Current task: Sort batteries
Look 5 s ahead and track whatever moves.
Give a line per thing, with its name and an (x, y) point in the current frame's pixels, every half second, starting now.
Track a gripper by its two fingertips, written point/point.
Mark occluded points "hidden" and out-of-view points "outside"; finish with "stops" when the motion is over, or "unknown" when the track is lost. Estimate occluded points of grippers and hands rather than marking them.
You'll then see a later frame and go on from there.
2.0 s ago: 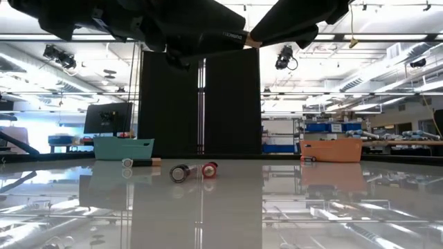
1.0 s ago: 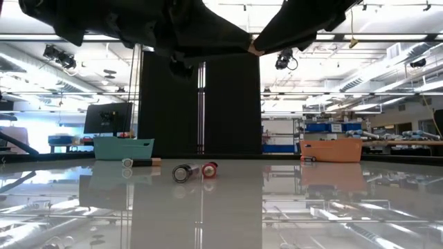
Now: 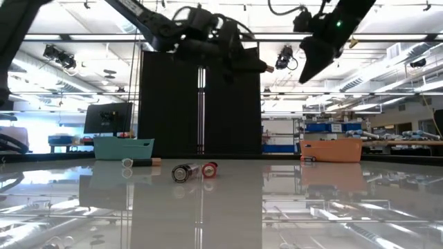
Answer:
black and copper battery: (264, 66) (265, 68) (264, 68) (264, 68) (264, 67) (279, 85) (312, 125) (323, 142) hidden hidden hidden
robot's left gripper: (264, 68)/(265, 65) (266, 69)/(266, 66) (264, 68)/(264, 65) (265, 68)/(265, 65) (264, 70)/(265, 64) (262, 76)/(263, 67) (259, 79)/(261, 73) (257, 84)/(260, 79) (256, 79)/(259, 74) (252, 75)/(254, 71) (227, 68)/(229, 64)
robot's right gripper: (302, 82)/(305, 81) (280, 78)/(283, 73) (268, 71)/(271, 65) (267, 74)/(268, 71) (267, 73)/(268, 71) (278, 79)/(280, 77) (317, 130)/(319, 129) (328, 150)/(331, 150) (328, 156)/(334, 156) (299, 120)/(305, 123) (294, 146)/(302, 147)

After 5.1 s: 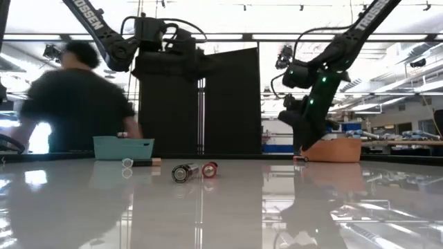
red and black battery: (300, 159) (301, 159) (288, 143) (246, 82) (239, 60) (238, 58) (237, 55) (236, 53) (236, 51) (222, 50) (171, 90)
robot's left gripper: (224, 68)/(225, 64) (220, 72)/(222, 68) (221, 71)/(222, 67) (226, 65)/(226, 60) (230, 59)/(230, 53) (233, 54)/(232, 45) (242, 50)/(240, 40) (241, 41)/(240, 38) (240, 37)/(240, 35) (228, 33)/(228, 31) (181, 90)/(182, 89)
robot's right gripper: (295, 150)/(303, 151) (299, 164)/(307, 163) (288, 148)/(290, 149) (246, 84)/(247, 85) (239, 62)/(240, 63) (237, 58)/(239, 59) (236, 55)/(237, 56) (235, 53)/(236, 54) (235, 51)/(236, 53) (238, 57)/(245, 61) (246, 82)/(253, 84)

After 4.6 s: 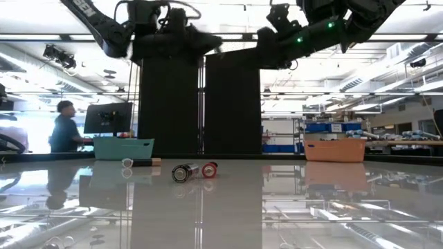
red and black battery: (218, 50) (160, 100) (129, 132) (125, 141) hidden hidden hidden hidden hidden hidden hidden
black and copper battery: (146, 163) (146, 163) (146, 163) (146, 163) (146, 163) (146, 163) (146, 163) (146, 163) (146, 163) (167, 160) (221, 153)
robot's left gripper: (223, 39)/(222, 37) (170, 100)/(171, 99) (135, 135)/(136, 136) (126, 149)/(128, 150) (127, 147)/(131, 150) (160, 126)/(160, 127) (171, 97)/(171, 97) (172, 89)/(172, 89) stops
robot's right gripper: (239, 63)/(246, 66) (247, 84)/(254, 85) (252, 94)/(258, 95) (252, 94)/(258, 95) (251, 93)/(257, 94) (250, 94)/(253, 95) (212, 91)/(212, 91) (167, 116)/(167, 117) (142, 152)/(144, 151) (150, 162)/(150, 162) (208, 134)/(208, 133)

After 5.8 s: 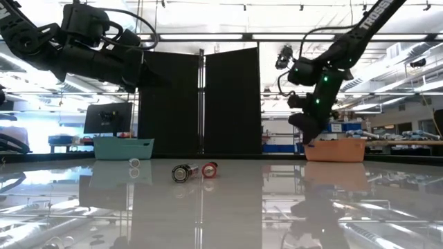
black and copper battery: (307, 142) (315, 141) (324, 141) (331, 143) hidden hidden hidden hidden hidden hidden hidden
silver and black battery: (185, 173) (185, 173) (185, 173) (185, 173) (185, 173) (185, 173) (185, 173) (185, 173) (184, 173) (179, 174) (173, 175)
robot's left gripper: (173, 84)/(173, 84) (172, 87)/(173, 87) (172, 87)/(173, 87) (172, 87)/(173, 87) (173, 87)/(173, 87) (174, 79)/(174, 79) (152, 74)/(151, 74) (167, 107)/(145, 110) (193, 140)/(160, 152) (192, 155)/(161, 166) (192, 172)/(163, 182)
robot's right gripper: (305, 145)/(307, 144) (311, 148)/(313, 147) (326, 146)/(328, 145) (327, 152)/(332, 151) (323, 134)/(327, 133) (290, 106)/(290, 106) (283, 95)/(283, 96) (285, 96)/(285, 97) (288, 98)/(287, 99) (289, 99)/(289, 100) (291, 101)/(290, 102)

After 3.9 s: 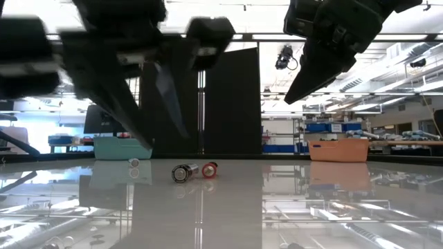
silver and black battery: (185, 173) (180, 174) (174, 174) (168, 175) (172, 163) (204, 98) (222, 16) (226, 4) (236, 2) (242, 2) (244, 1)
robot's left gripper: (186, 133)/(152, 145) (191, 154)/(159, 165) (195, 168)/(166, 179) (170, 179)/(148, 185) (148, 181)/(139, 183) (219, 114)/(214, 113) (219, 24)/(218, 19) (231, 8)/(230, 3) (243, 0)/outside (243, 1)/outside (244, 28)/(245, 17)
robot's right gripper: (287, 98)/(287, 99) (288, 99)/(288, 100) (290, 100)/(290, 101) (292, 101)/(291, 102) (294, 100)/(293, 101) (289, 66)/(288, 68) (251, 6)/(253, 12) outside outside outside outside

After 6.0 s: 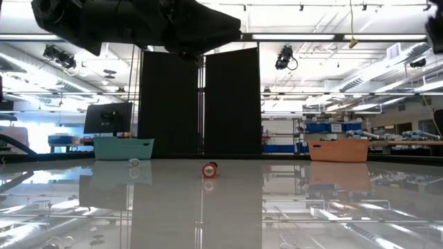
red and black battery: (210, 170) (210, 170) (210, 170) (210, 170) (210, 170) (210, 171) (210, 172) (203, 170) (210, 143) (193, 112) (147, 124)
robot's left gripper: (241, 35)/(240, 26) (220, 47)/(217, 40) (194, 72)/(188, 66) (169, 100)/(163, 99) (193, 120)/(173, 123) (215, 156)/(184, 162) (208, 172)/(183, 177) (193, 176)/(182, 178) (208, 136)/(203, 136) (181, 112)/(180, 112) (133, 128)/(134, 129)

